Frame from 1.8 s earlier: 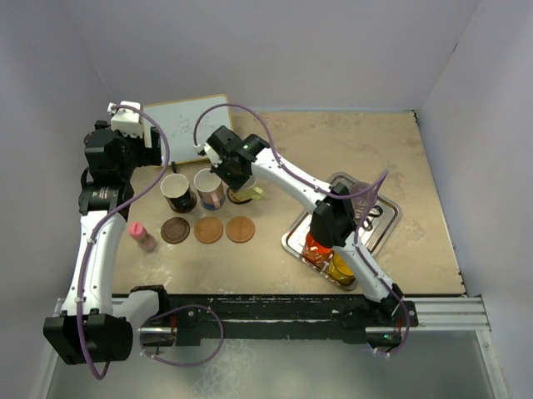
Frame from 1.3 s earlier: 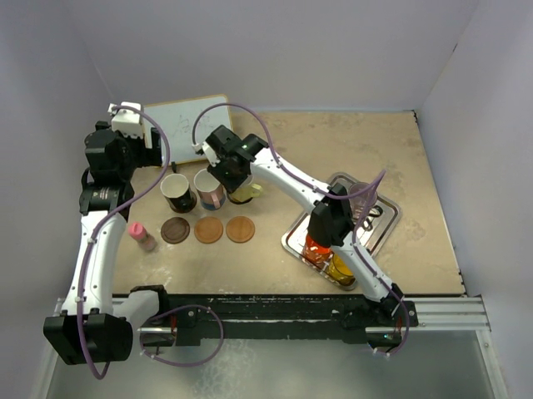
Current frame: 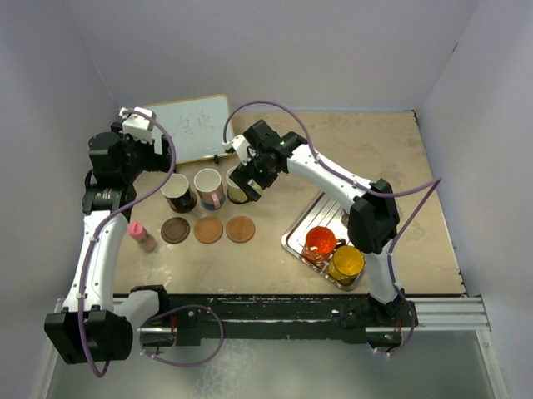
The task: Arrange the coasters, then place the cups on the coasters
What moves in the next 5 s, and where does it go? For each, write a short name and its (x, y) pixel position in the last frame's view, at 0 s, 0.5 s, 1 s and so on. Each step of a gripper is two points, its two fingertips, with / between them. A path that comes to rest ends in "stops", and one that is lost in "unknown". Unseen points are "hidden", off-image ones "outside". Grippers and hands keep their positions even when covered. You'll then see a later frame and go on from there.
purple mug: (360, 204) hidden hidden (360, 204) (360, 204) (360, 204) (359, 198) (357, 186) (342, 172) (318, 160) (315, 159)
robot's left gripper: (142, 140)/(173, 148) (144, 140)/(174, 149) (144, 141)/(174, 150) (145, 141)/(175, 150) (157, 146)/(185, 157) (160, 146)/(187, 158) (161, 146)/(188, 159) (163, 145)/(189, 157) (196, 139)/(220, 151) (259, 130)/(281, 143) (289, 148)/(308, 157)
robot's right gripper: (249, 199)/(265, 179) (244, 209)/(258, 191) (242, 210)/(256, 193) (276, 192)/(292, 171) (348, 185)/(369, 175) (366, 191)/(380, 187) (371, 194)/(376, 192) (372, 191)/(373, 191) (351, 163)/(352, 162) (329, 152)/(329, 152) (329, 152)/(330, 152)

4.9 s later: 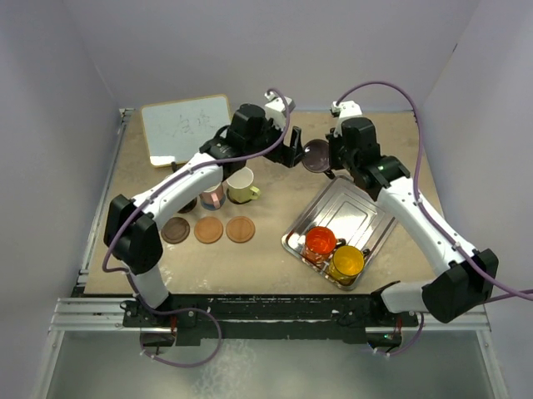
purple mug: (316, 157) (310, 163) (300, 168) (249, 172) (183, 213) (168, 224) stops
robot's left gripper: (285, 145)/(306, 155) (299, 149)/(306, 152) (294, 156)/(296, 157) (241, 156)/(242, 157) (175, 199)/(176, 200) (156, 213)/(158, 213) (162, 210)/(164, 211) (164, 214)/(165, 214) (162, 213)/(166, 215) (157, 209)/(165, 214) (153, 188)/(170, 198)
robot's right gripper: (332, 152)/(332, 152) (323, 154)/(324, 154) (313, 153)/(313, 153) (318, 159)/(339, 151) (319, 173)/(339, 161) (318, 175)/(337, 163) (318, 177)/(336, 164) (318, 177)/(337, 164) (319, 177)/(337, 164) (320, 183)/(337, 169) (333, 218)/(345, 198)

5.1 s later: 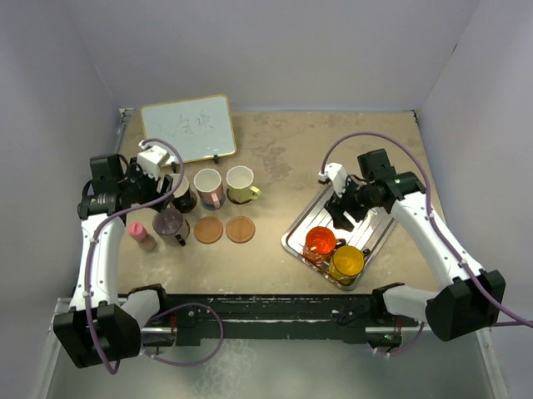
orange mug: (320, 244) (320, 244) (323, 243) (309, 184) (306, 161) (306, 150) (303, 150) (298, 156) (260, 176) (217, 208) (213, 215)
robot's left gripper: (155, 185)/(174, 195) (170, 177)/(191, 191) (178, 170)/(198, 184) (190, 138)/(212, 151) (253, 126)/(274, 144) (281, 133)/(299, 147) (292, 133)/(302, 139) (293, 140)/(294, 141) (245, 155)/(247, 156) (213, 193)/(214, 194) (205, 206)/(206, 208)
robot's right gripper: (334, 226)/(344, 208) (327, 237)/(333, 226) (329, 232)/(330, 231) (321, 177)/(322, 177) (322, 144)/(323, 144) (322, 145)/(323, 144) (320, 146)/(320, 146) (314, 145)/(315, 145) (322, 159)/(335, 152) (325, 191)/(342, 177) (323, 196)/(339, 181)

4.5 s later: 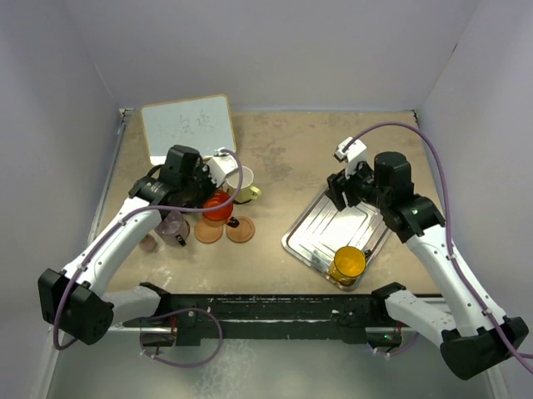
orange mug: (217, 208) (213, 215) (209, 222) stops
yellow mug: (348, 264) (348, 264) (348, 264) (348, 264) (348, 264) (348, 264) (348, 264) (348, 264) (349, 259) (337, 223) (314, 161)
robot's left gripper: (213, 193)/(214, 195) (205, 206)/(206, 208) (203, 205)/(204, 206) (203, 209)/(204, 211) (203, 210)/(205, 211) (201, 208)/(206, 214) (199, 190)/(212, 206) (202, 187)/(216, 206) (203, 182)/(218, 201) (217, 167)/(233, 188) (245, 135)/(265, 157)
robot's right gripper: (325, 191)/(342, 177) (323, 196)/(339, 181) (323, 196)/(339, 181) (323, 199)/(339, 184) (322, 200)/(338, 185) (324, 206)/(339, 190) (349, 244)/(357, 225) (357, 260)/(361, 248) (356, 252)/(357, 251) (347, 208)/(347, 207) (330, 152)/(331, 152)

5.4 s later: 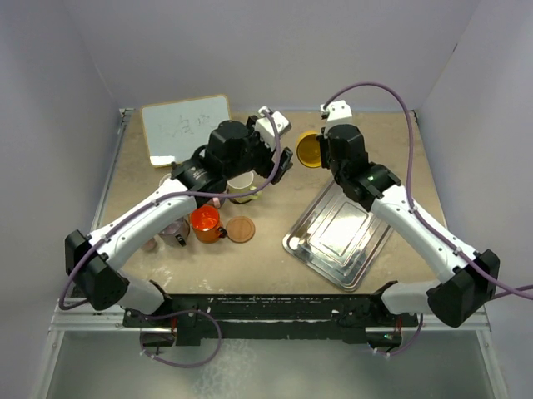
yellow mug: (311, 149) (303, 151) (299, 150) (282, 162) (253, 184) (249, 212) (244, 217) (241, 220) stops
robot's left gripper: (271, 142)/(292, 162) (283, 137)/(304, 150) (289, 143)/(294, 146) (275, 150)/(277, 151) (245, 174)/(246, 176) (243, 203)/(244, 205) (237, 205)/(239, 206) (238, 208)/(239, 209) (236, 210)/(237, 212) stops
robot's right gripper: (327, 145)/(329, 145) (320, 147)/(321, 146) (314, 148)/(315, 148) (291, 161)/(304, 154) (305, 192)/(322, 166) (318, 214)/(334, 188) (317, 216)/(333, 190) (318, 217)/(333, 190) (317, 217)/(332, 191) stops

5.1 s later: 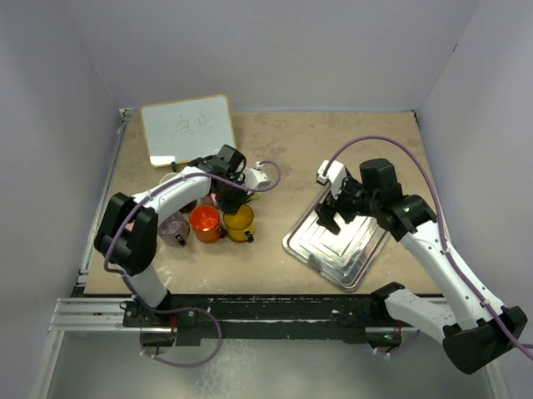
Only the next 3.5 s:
robot's left gripper: (236, 212)/(236, 213) (236, 211)/(237, 214) (235, 201)/(239, 209) (214, 171)/(227, 189) (151, 147)/(185, 158) (133, 142)/(170, 143) (136, 147)/(173, 151) (132, 148)/(169, 151)
robot's right gripper: (317, 221)/(332, 195) (318, 222)/(332, 196) (317, 222)/(332, 197) (331, 207)/(353, 187) (350, 174)/(382, 160) (360, 164)/(396, 157) (365, 167)/(401, 160) (370, 167)/(407, 161)

